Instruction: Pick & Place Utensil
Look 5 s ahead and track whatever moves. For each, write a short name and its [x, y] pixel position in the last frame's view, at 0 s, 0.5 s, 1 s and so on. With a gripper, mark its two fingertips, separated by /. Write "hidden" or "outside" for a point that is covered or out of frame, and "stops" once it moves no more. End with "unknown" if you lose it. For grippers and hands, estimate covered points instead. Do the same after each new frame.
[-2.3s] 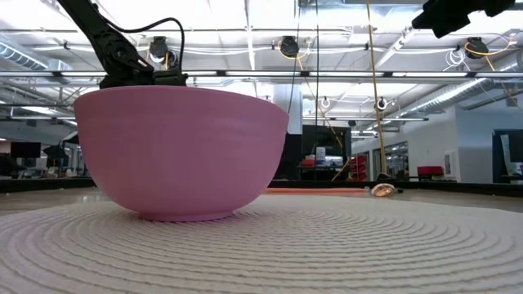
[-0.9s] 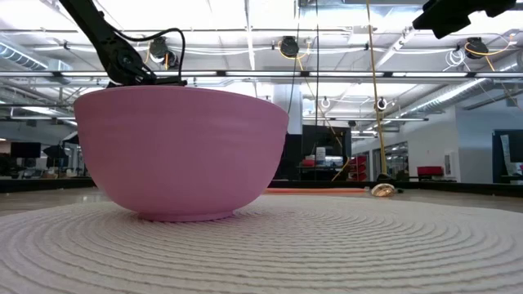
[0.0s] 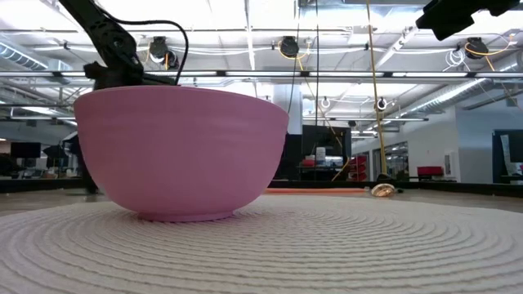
green-handled fork: [98, 191] [78, 191] [57, 190] [41, 189] [41, 189] [41, 189] [42, 189] [44, 189] [64, 164] [90, 132] [118, 93]
robot's left gripper: [77, 195]/[79, 195] [33, 196]/[33, 196] [61, 177]/[63, 177] [43, 168]/[52, 170] [18, 190]/[27, 193] [24, 190]/[30, 192] [29, 201]/[34, 202] [37, 199]/[37, 200] [70, 186]/[70, 186] [101, 166]/[101, 166] [141, 119]/[141, 119]
robot's right gripper: [430, 25]/[416, 35] [434, 18]/[418, 30] [432, 12]/[416, 24] [432, 12]/[416, 24] [432, 12]/[416, 24] [432, 12]/[416, 24] [433, 14]/[416, 26] [433, 14]/[416, 26] [434, 18]/[418, 29] stops

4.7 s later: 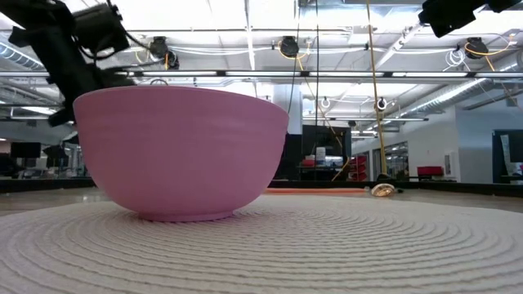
green-handled fork: [100, 119] [130, 75] [160, 35] [179, 18] [176, 5] [166, 19] [148, 45] [163, 65] [179, 85] [188, 97] hidden
robot's left gripper: [121, 147]/[121, 147] [148, 105]/[148, 105] [169, 26]/[169, 26] [192, 6]/[192, 6] outside [182, 16]/[182, 16] [153, 51]/[153, 51] [149, 67]/[149, 67] [170, 89]/[170, 89] [189, 106]/[188, 106] [180, 124]/[175, 124]
robot's right gripper: [434, 19]/[418, 30] [434, 19]/[418, 30] [434, 20]/[417, 30] [434, 20]/[417, 30] [434, 20]/[417, 30] [433, 18]/[417, 29] [432, 19]/[416, 29] [431, 29]/[415, 38] [431, 32]/[414, 41] [430, 30]/[414, 39] [430, 27]/[413, 37]

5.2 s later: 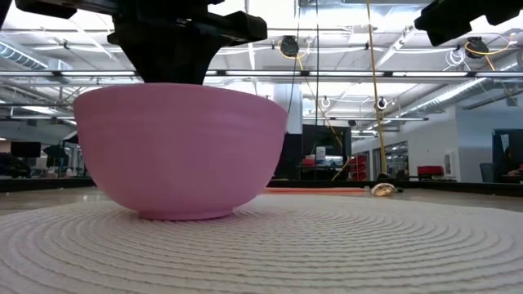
green-handled copper spoon: [382, 190] [382, 190] [382, 190] [382, 190] [382, 190] [386, 191] [391, 191] [400, 191] [415, 190] [422, 189] [405, 152]
robot's left gripper: [180, 123]/[168, 125] [175, 118]/[165, 119] [211, 3]/[208, 3] outside outside outside [155, 2]/[156, 0] [155, 2]/[156, 1] [156, 0]/outside outside outside
robot's right gripper: [430, 27]/[413, 37] [430, 27]/[414, 38] [430, 28]/[414, 38] [409, 90]/[400, 92] [383, 125]/[388, 128] [385, 170]/[395, 172] [388, 184]/[399, 186] [386, 197]/[397, 198] [403, 202]/[405, 201] [396, 197]/[397, 197] [383, 162]/[384, 163]

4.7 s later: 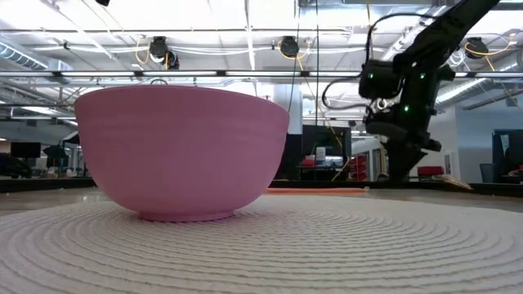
green-handled copper spoon: [423, 180] [394, 133] [368, 78] [357, 26] [349, 6] [336, 14] [329, 17] [326, 17] stops
robot's right gripper: [393, 186]/[394, 186] [370, 139]/[370, 140] [336, 69]/[336, 70] outside outside outside outside outside outside stops

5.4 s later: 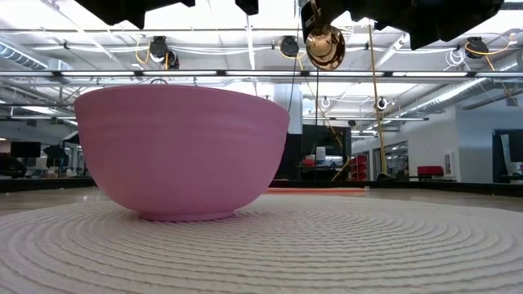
green-handled copper spoon: [319, 17] [319, 17] [312, 21] [283, 29] [240, 33] [210, 50] [205, 87] [207, 114] [204, 124] [202, 134] [200, 140]
robot's left gripper: outside outside outside outside outside outside [215, 31]/[215, 31] [219, 69]/[219, 69] [218, 75]/[219, 69] [215, 86]/[215, 85] [208, 107]/[208, 106]
robot's right gripper: outside outside outside/[278, 21] outside/[292, 34] [351, 2]/[328, 31] [397, 4]/[375, 29] [409, 6]/[386, 30] [409, 6]/[386, 31] [409, 14]/[386, 37] stops

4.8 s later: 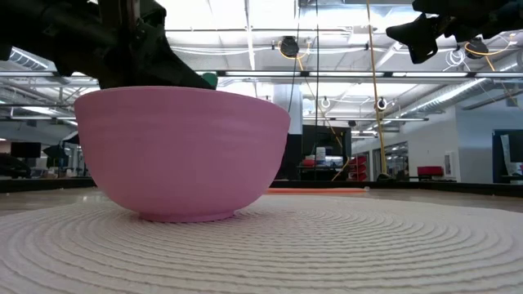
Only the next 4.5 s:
robot's left gripper: [210, 101]/[211, 100] [208, 108]/[208, 107] [206, 114]/[208, 107] [207, 111]/[209, 104] [207, 109]/[209, 103] [209, 104]/[211, 97] [209, 104]/[211, 96] [206, 108]/[207, 103] [201, 116]/[201, 114] [198, 116]/[198, 116]
robot's right gripper: [410, 17]/[386, 40] [409, 18]/[386, 41] [407, 27]/[384, 49] stops

